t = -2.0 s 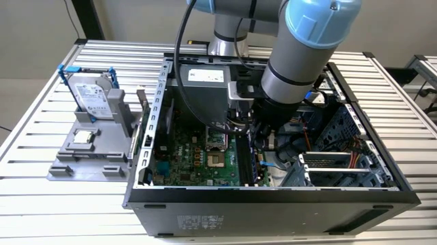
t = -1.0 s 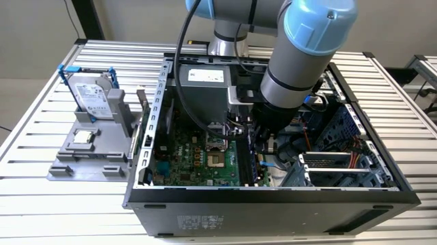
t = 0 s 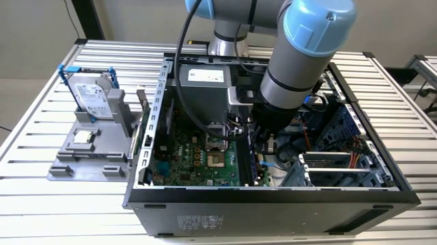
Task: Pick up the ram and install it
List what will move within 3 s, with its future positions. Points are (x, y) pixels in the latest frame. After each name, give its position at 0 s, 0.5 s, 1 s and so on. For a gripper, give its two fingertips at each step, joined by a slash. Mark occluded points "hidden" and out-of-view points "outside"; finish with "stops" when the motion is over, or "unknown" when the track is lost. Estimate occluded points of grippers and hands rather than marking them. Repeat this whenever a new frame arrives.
gripper: (255, 149)/(255, 149) (256, 144)/(256, 144) (258, 140)/(258, 140) (259, 137)/(259, 137) (260, 133)/(260, 133) (262, 129)/(262, 129) (263, 126)/(263, 126)

